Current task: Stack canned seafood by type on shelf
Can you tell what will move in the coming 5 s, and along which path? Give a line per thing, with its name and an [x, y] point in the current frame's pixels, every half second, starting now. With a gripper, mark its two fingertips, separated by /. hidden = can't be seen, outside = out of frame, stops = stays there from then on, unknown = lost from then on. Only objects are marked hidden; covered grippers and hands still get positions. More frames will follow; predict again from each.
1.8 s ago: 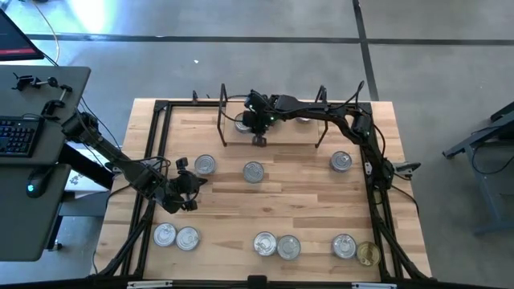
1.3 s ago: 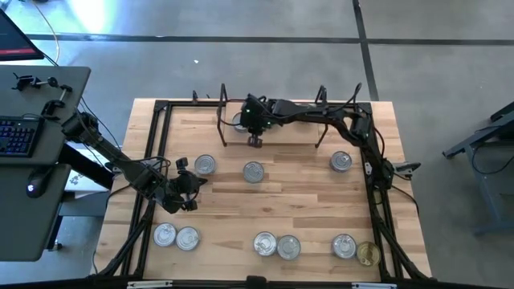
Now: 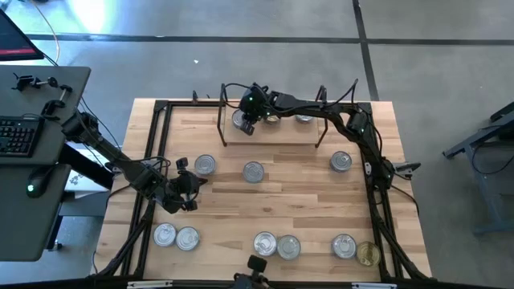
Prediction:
robot's right gripper: [243, 117]/[243, 117] [242, 111]/[242, 111] [253, 114]/[253, 114] [275, 115]/[275, 115] [269, 113]/[269, 113] [269, 114]/[269, 114] [269, 105]/[269, 105] [292, 113]/[292, 113] [300, 115]/[300, 115] stops

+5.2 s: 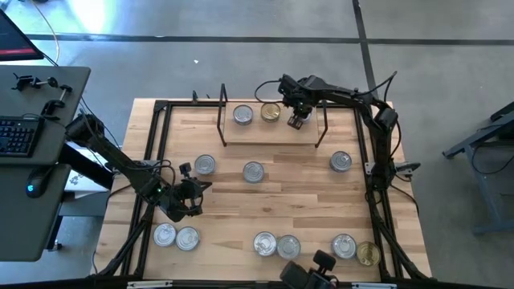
robot's left gripper: [212, 184]/[212, 184] [212, 182]/[212, 182] [212, 181]/[212, 181] [216, 177]/[216, 177] [230, 173]/[230, 173] [236, 180]/[236, 180] [246, 181]/[246, 187] [255, 180]/[254, 184] [256, 181]/[255, 181] [260, 184]/[260, 184] [255, 184]/[255, 184]
robot's right gripper: [302, 115]/[302, 115] [293, 105]/[293, 105] [246, 146]/[246, 146] [253, 170]/[253, 170] [276, 176]/[276, 176] [274, 182]/[275, 177] [267, 183]/[268, 173] [269, 195]/[269, 185] [268, 197]/[270, 187] [267, 191]/[268, 181] [271, 189]/[269, 176]

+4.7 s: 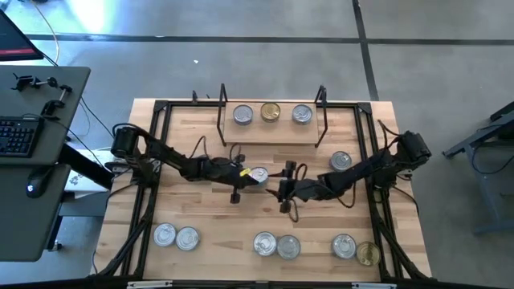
silver can with teal label: [258, 177] [255, 181] [256, 183] [268, 169] [290, 139] [298, 135] [297, 135] [298, 133] [300, 132] stops
robot's right gripper: [266, 188]/[268, 176] [266, 186]/[265, 173] [261, 187]/[261, 179] [276, 170]/[277, 164] [297, 140]/[300, 135] [303, 140]/[306, 134] [300, 145]/[305, 136] [298, 144]/[304, 136] [299, 143]/[306, 133] [282, 145]/[286, 137] [287, 141]/[289, 138]

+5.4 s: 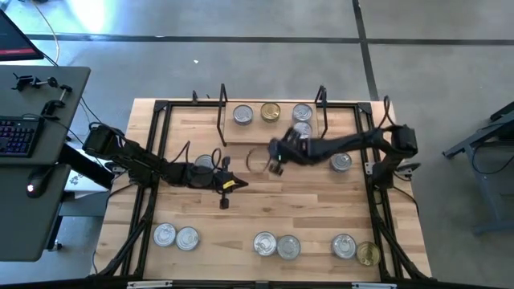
gold can: [368, 254] [368, 254] [368, 254] [368, 253] [367, 253] hidden hidden hidden [285, 193] [285, 193] [279, 189]
robot's left gripper: [248, 185]/[248, 185] [247, 189]/[247, 189] [248, 184]/[248, 185] [248, 184]/[248, 184] [248, 184]/[248, 184] [248, 184]/[248, 184] [248, 184]/[248, 184] [249, 186]/[249, 186] [259, 185]/[259, 185] [276, 194]/[273, 199] [276, 194]/[273, 198]
robot's right gripper: [273, 150]/[275, 146] [294, 204]/[295, 200] [352, 240]/[355, 237] [365, 251]/[366, 250] [363, 245]/[364, 245] [348, 220]/[348, 220] [320, 197]/[320, 197] [268, 191]/[268, 190] [287, 204]/[287, 204] [300, 200]/[300, 200] [287, 193]/[287, 193]

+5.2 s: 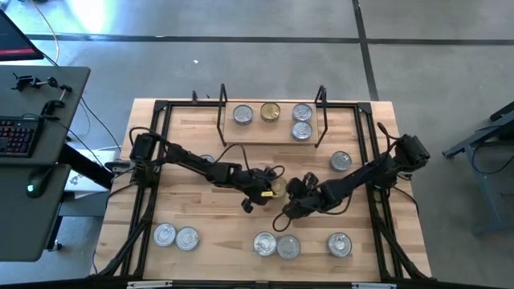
gold can: [277, 187] [277, 186] [277, 184] [276, 183] [274, 184] [274, 188] [273, 189] [270, 173] [268, 144] [269, 134] [269, 134]
robot's left gripper: [275, 193]/[273, 196] [273, 189]/[269, 194] [271, 192]/[270, 192] [272, 194]/[272, 194] [274, 190]/[274, 190] [273, 192]/[273, 192] [273, 194]/[273, 194] [248, 184]/[248, 184] [222, 179]/[222, 179] [222, 182]/[222, 182] [227, 183]/[227, 183]
robot's right gripper: [287, 192]/[287, 192] [286, 192]/[286, 192] [287, 197]/[287, 197] [286, 203]/[287, 193] [276, 199]/[277, 189] [275, 202]/[275, 190] [272, 197]/[273, 191] [271, 185]/[271, 180] [267, 145]/[268, 139] [267, 146]/[269, 136] [264, 143]/[268, 132]

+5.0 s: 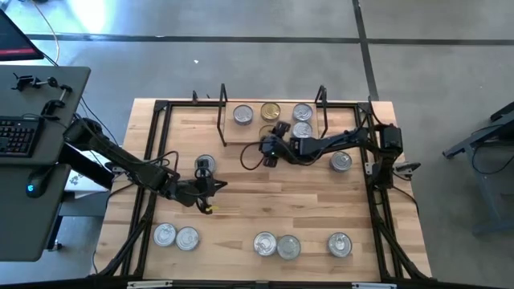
silver can: [341, 161] [341, 161] [341, 161] [341, 161] [341, 161] [341, 161] [333, 163] [326, 165] [320, 165] hidden [278, 179]
robot's right gripper: [264, 143]/[268, 132] [264, 150]/[267, 138] [271, 148]/[271, 146] [268, 147]/[268, 147] [314, 173]/[314, 173] [341, 163]/[341, 163] [309, 171]/[309, 171] [300, 171]/[300, 171] [292, 174]/[292, 174] [266, 178]/[266, 178] [271, 184]/[271, 184]

